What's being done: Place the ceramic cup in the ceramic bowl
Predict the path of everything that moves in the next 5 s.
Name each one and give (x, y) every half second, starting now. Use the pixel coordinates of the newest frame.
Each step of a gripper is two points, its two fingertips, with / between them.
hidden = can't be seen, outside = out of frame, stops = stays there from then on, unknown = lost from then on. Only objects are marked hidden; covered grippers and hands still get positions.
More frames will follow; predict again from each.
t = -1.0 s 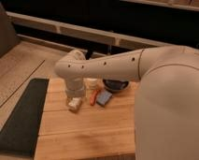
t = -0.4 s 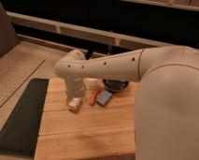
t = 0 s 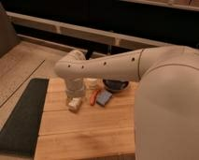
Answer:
robot's right gripper: (70, 105)/(89, 103) (70, 105)/(89, 103) (70, 105)/(89, 103) (70, 95)/(90, 93) (79, 68)/(98, 68) (84, 60)/(103, 61) (96, 50)/(113, 53) (94, 64)/(110, 69) (94, 65)/(110, 69) (97, 65)/(112, 70) (97, 72)/(112, 75)

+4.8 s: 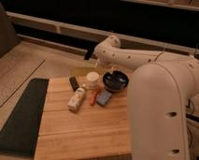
white ceramic cup: (92, 80) (92, 80) (92, 80) (92, 77) (99, 73) (107, 68) (114, 66) (116, 74) (114, 77) stops
robot's right gripper: (97, 69)/(112, 73) (96, 75)/(110, 78) (94, 80)/(106, 83) (97, 76)/(99, 76) (97, 63)/(98, 63) (115, 60)/(116, 60) (120, 68)/(121, 69) (121, 74)/(123, 75) (112, 76)/(124, 81) (112, 73)/(126, 78) (110, 69)/(124, 75)

